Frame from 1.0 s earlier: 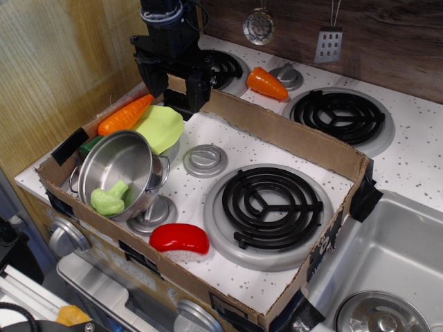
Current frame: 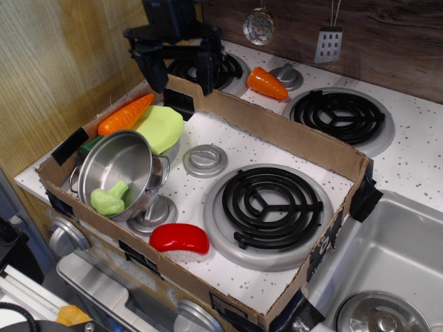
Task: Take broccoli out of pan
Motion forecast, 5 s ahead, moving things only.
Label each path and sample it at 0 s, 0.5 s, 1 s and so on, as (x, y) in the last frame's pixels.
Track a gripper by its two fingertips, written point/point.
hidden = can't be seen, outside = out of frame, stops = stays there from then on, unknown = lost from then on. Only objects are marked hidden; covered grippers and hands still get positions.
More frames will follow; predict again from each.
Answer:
green toy broccoli: (109, 199) (109, 199) (109, 199) (109, 199) (109, 199) (109, 199) (107, 198) (109, 201) (112, 199) (111, 150) (152, 135)
black robot gripper: (159, 92)/(207, 95) (111, 102)/(164, 97) (82, 135)/(136, 129) (77, 165)/(122, 174) (79, 182)/(121, 195) (81, 186)/(121, 201) (84, 196)/(122, 208) (90, 199)/(124, 209) (95, 199)/(129, 207) (93, 150)/(132, 160) (133, 136)/(175, 145)

